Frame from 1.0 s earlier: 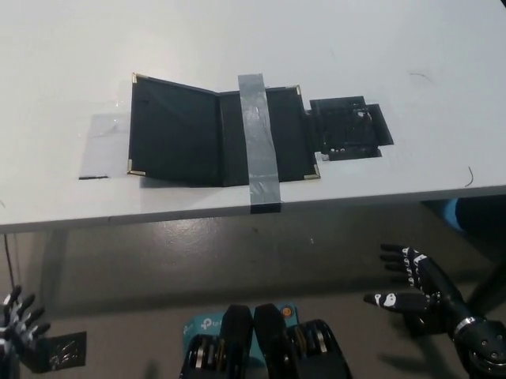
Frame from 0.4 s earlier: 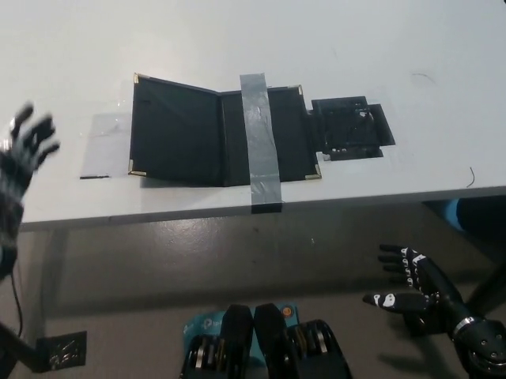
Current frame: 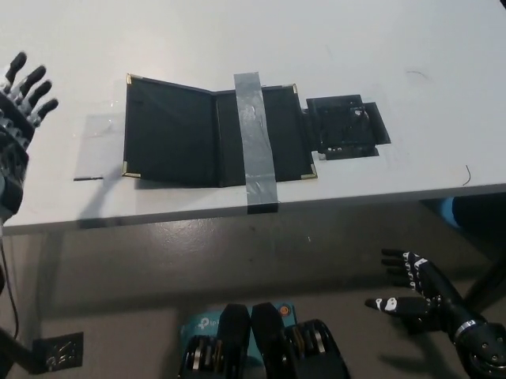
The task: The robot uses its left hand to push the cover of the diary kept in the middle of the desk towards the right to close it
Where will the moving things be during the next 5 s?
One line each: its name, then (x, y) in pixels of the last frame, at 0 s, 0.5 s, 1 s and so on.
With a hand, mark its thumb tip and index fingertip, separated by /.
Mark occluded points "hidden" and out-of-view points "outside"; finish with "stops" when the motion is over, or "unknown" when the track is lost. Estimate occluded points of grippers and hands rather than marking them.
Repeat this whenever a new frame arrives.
black diary with gold corners: (221, 134) (221, 134) (221, 134) (221, 134) (220, 136) (220, 135) (220, 135) (220, 135) (222, 135) (223, 132) (258, 131)
left robot hand: (0, 77)/(22, 54) (0, 142)/(38, 137) (14, 135)/(62, 140) (88, 118)/(135, 129) (73, 124)/(125, 129) (0, 91)/(20, 38) (0, 141)/(23, 99) (23, 148)/(77, 149) (53, 148)/(105, 147) (96, 154)/(147, 147) (169, 123)/(208, 130)
right robot hand: (367, 303)/(383, 252) (368, 302)/(382, 253) (367, 302)/(379, 255) (367, 303)/(379, 257) (367, 306)/(379, 259) (367, 307)/(378, 263) (367, 307)/(377, 263) (366, 305)/(376, 261) (363, 301)/(374, 256) (363, 297)/(373, 250) (361, 299)/(370, 252)

